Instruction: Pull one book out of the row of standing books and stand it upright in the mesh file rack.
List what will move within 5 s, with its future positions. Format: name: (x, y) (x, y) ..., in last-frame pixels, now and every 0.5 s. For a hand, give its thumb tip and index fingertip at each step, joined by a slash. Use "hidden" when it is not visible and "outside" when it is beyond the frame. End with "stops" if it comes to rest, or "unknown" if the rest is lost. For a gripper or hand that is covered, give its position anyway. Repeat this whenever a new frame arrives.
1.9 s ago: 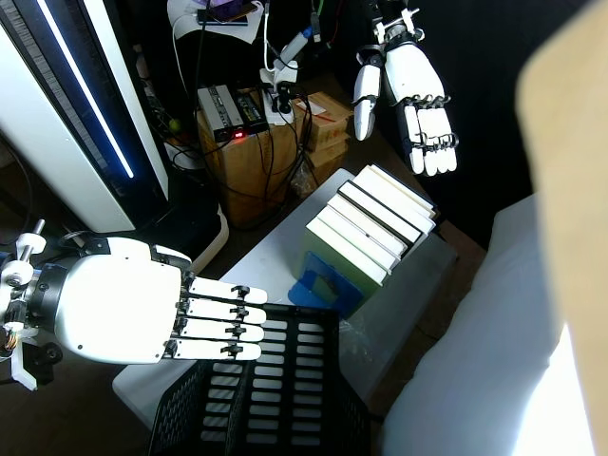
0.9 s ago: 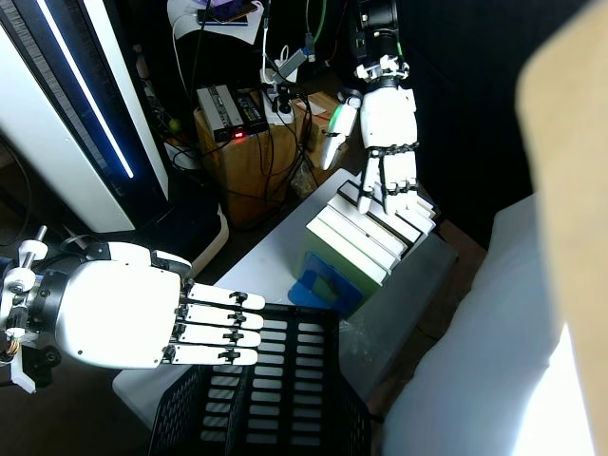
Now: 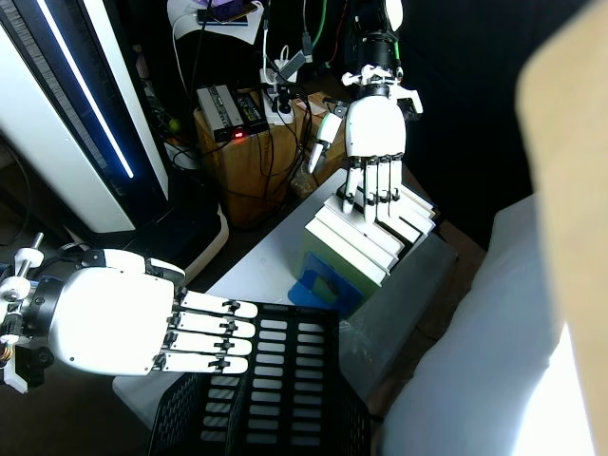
grey-beige book: (355, 240) (346, 237) (336, 231) (329, 226) (327, 224) stops
left robot hand: (185, 275)/(257, 311) (181, 278)/(253, 316) (176, 281)/(247, 320) (172, 281)/(242, 318) (169, 277)/(240, 305) (167, 273)/(238, 291) (226, 208)/(286, 214) (264, 192)/(310, 180) (278, 179)/(328, 168) (284, 172)/(330, 156) (289, 165)/(332, 143)
right robot hand: (311, 172)/(347, 212) (293, 157)/(333, 204) (275, 141)/(311, 185) (268, 128)/(300, 171) (276, 120)/(305, 163) (285, 113)/(310, 155) (339, 104)/(397, 135) (401, 108)/(475, 124) (410, 112)/(481, 127) (415, 104)/(480, 118) (421, 96)/(479, 109)

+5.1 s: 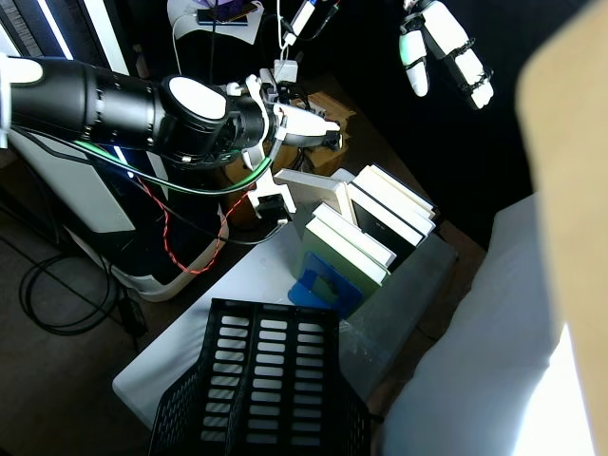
grey-beige book: (325, 222) (322, 224) (319, 226) (319, 229) (320, 233) (326, 241) (330, 243) (338, 242) (349, 240) (361, 237) (372, 235)
left robot hand: (290, 163)/(333, 141) (287, 179)/(327, 157) (284, 195)/(321, 174) (284, 204)/(319, 185) (285, 208)/(320, 191) (291, 218)/(325, 202) (296, 220)/(330, 204) (307, 217)/(341, 203) (317, 213)/(353, 200) (326, 207)/(364, 195) (335, 202)/(375, 191)
right robot hand: (422, 95)/(479, 107) (422, 92)/(479, 103) (422, 89)/(480, 99) (424, 90)/(485, 101) (427, 94)/(493, 105) (422, 109)/(489, 124) (424, 104)/(493, 117) (429, 93)/(500, 103) (430, 89)/(501, 99) stops

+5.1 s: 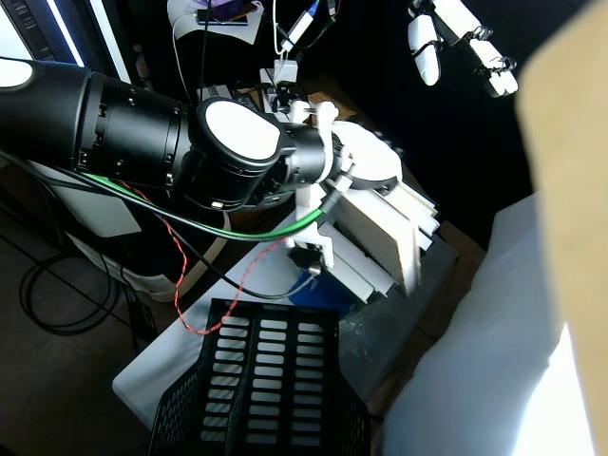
grey-beige book: (374, 235) (405, 243) (463, 224) (496, 228) (418, 316) (325, 375) (332, 367) (319, 374) (320, 385) (317, 391) (308, 391)
left robot hand: (336, 201)/(377, 190) (359, 195)/(409, 195) (405, 169)/(482, 153) (423, 163)/(508, 119) (350, 234)/(461, 225) (283, 304)/(369, 328) (303, 295)/(364, 316) (301, 314)/(356, 329) (306, 333)/(356, 348) (301, 343)/(361, 359) (292, 342)/(377, 359)
right robot hand: (430, 85)/(499, 95) (430, 85)/(500, 95) outside (427, 81)/(498, 95) (420, 86)/(491, 102) (417, 97)/(485, 116) (413, 102)/(478, 116) (411, 103)/(476, 116) stops

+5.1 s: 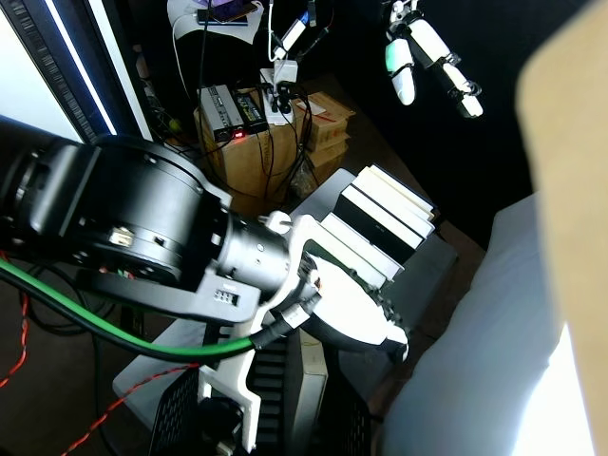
grey-beige book: (306, 391) (302, 394) (297, 396) (287, 399) (284, 401) (285, 401) (287, 401) (289, 399) (299, 391) stops
black mesh file rack: (262, 386) (262, 386) (261, 386) (254, 387) stops
left robot hand: (290, 342)/(380, 359) (283, 348)/(367, 377) (277, 355)/(352, 392) (275, 365)/(328, 396) (274, 369)/(317, 399) (275, 371)/(314, 402) (275, 372)/(312, 405) (277, 364)/(330, 394) (285, 344)/(366, 369) (318, 320)/(428, 337) (335, 256)/(439, 256)

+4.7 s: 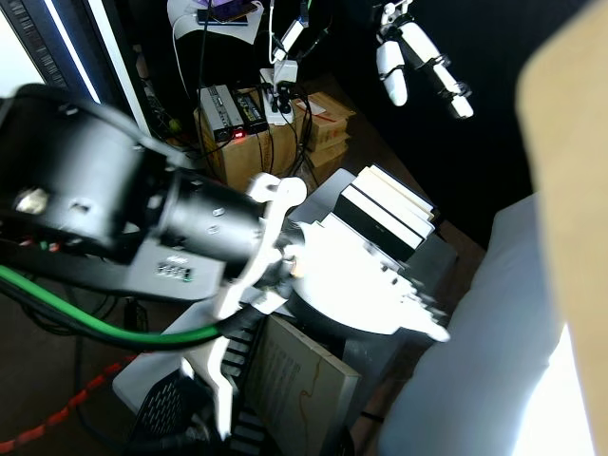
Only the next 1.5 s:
left robot hand: (318, 318)/(435, 328) (347, 214)/(442, 209) (298, 184)/(394, 192) (249, 154)/(346, 176)
right robot hand: (400, 105)/(463, 117) (410, 97)/(483, 108) (389, 82)/(470, 103) (368, 66)/(458, 97)

